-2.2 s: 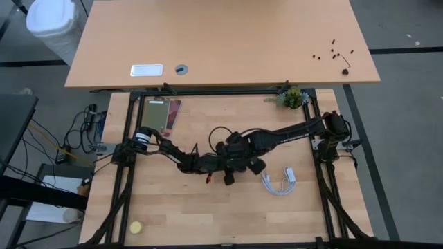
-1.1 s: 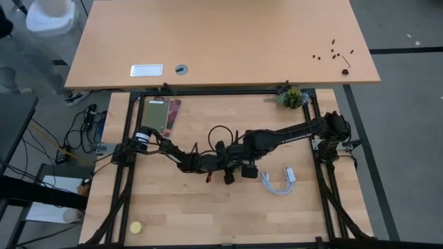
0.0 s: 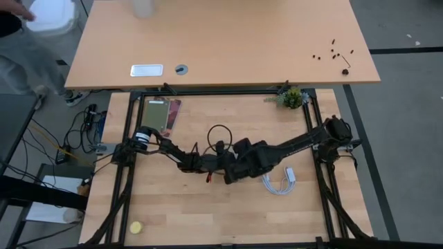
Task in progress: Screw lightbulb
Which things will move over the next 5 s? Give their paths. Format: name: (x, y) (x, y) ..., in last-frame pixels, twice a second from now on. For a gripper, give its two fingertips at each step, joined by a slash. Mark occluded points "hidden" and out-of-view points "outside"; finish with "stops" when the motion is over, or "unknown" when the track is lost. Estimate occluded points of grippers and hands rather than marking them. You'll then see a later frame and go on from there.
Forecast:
robot's right gripper: (232, 155)/(246, 148) (233, 157)/(246, 150) (234, 157)/(243, 152) (235, 159)/(242, 153) (240, 165)/(243, 156) (243, 166)/(247, 155) (239, 164)/(249, 154) (237, 164)/(248, 156) (242, 163)/(253, 153) (241, 159)/(253, 149) (237, 157)/(249, 147)

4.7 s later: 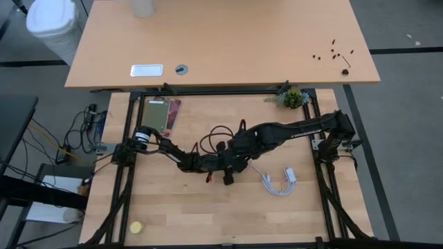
robot's right gripper: (240, 160)/(251, 150) (234, 159)/(246, 148) (235, 162)/(245, 152) (237, 163)/(245, 154) (244, 164)/(239, 152) (246, 163)/(238, 152) (238, 165)/(244, 148) (236, 161)/(249, 150) (237, 161)/(246, 151) (242, 164)/(244, 151) (248, 155)/(238, 147)

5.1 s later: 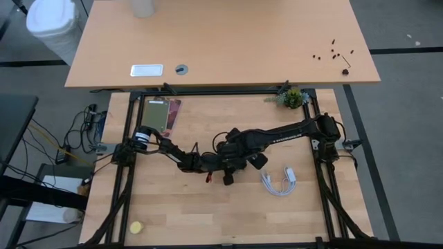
robot's right gripper: (249, 155)/(239, 145) (254, 165)/(253, 147) (237, 163)/(247, 149) (236, 162)/(245, 150) (239, 163)/(243, 152) (248, 158)/(241, 150) (247, 160)/(243, 149) (241, 165)/(252, 151) (242, 162)/(254, 150) (253, 163)/(261, 148) (247, 171)/(254, 155)

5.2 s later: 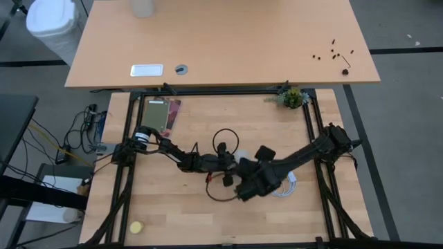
white lightbulb: (241, 158) (242, 162) (240, 163) (239, 161) (239, 161) (240, 160) (240, 152) (244, 121) (258, 109) (261, 115) (261, 124)
robot's left gripper: (241, 159)/(243, 167) (241, 164)/(243, 172) (240, 163)/(242, 171) (239, 161)/(242, 169) (239, 162)/(242, 169) (239, 162)/(242, 169) (239, 162)/(241, 170) (239, 162)/(241, 170) (242, 160)/(246, 173) (245, 148)/(250, 161) (247, 133)/(249, 145)
robot's right gripper: (247, 174)/(255, 158) (250, 178)/(260, 164) (240, 174)/(250, 160) (236, 170)/(245, 155) (246, 165)/(256, 151) (240, 173)/(248, 158) (245, 163)/(254, 149) (251, 166)/(261, 153) (252, 165)/(264, 154) (256, 159)/(268, 147) (266, 158)/(277, 145)

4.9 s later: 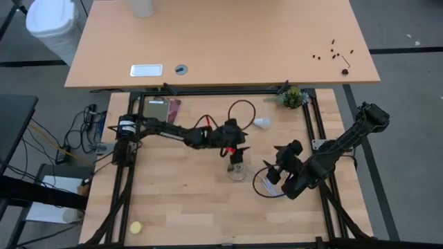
white lightbulb: (262, 122) (258, 130) (256, 131) (258, 130) (257, 130) (257, 129) (255, 129) (254, 127) (249, 134) (243, 142) (239, 146)
robot's left gripper: (248, 135)/(250, 147) (244, 127)/(246, 138) (242, 134)/(242, 144) (224, 139)/(225, 148) (217, 142)/(219, 152) (217, 143)/(219, 152) stops
robot's right gripper: (263, 161)/(274, 147) (266, 151)/(277, 138) (260, 145)/(270, 132) (262, 138)/(271, 125) (258, 125)/(266, 112) (253, 135)/(259, 122) (248, 134)/(255, 121) (247, 130)/(254, 119) (245, 136)/(249, 127) (241, 147)/(243, 137) (246, 132)/(252, 123)

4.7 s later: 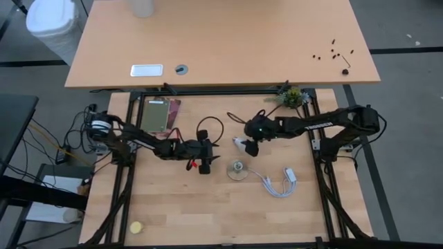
white lightbulb: (241, 145) (238, 147) (235, 149) (224, 148) stops
robot's left gripper: (220, 146)/(221, 156) (220, 146)/(221, 155) (220, 151)/(221, 160) (219, 151)/(220, 160) (218, 151)/(219, 161) (216, 153)/(217, 163) (215, 164)/(216, 174) (217, 181)/(216, 193) (205, 198)/(203, 206) (193, 207)/(193, 207) (185, 200)/(185, 200)
robot's right gripper: (241, 143)/(244, 133) (249, 136)/(254, 128) (241, 144)/(244, 136) (238, 142)/(241, 133) (236, 145)/(239, 137) (240, 151)/(242, 141) (243, 165)/(245, 154) (250, 191)/(249, 179) (262, 202)/(261, 190) (269, 202)/(268, 190) (271, 197)/(270, 187)

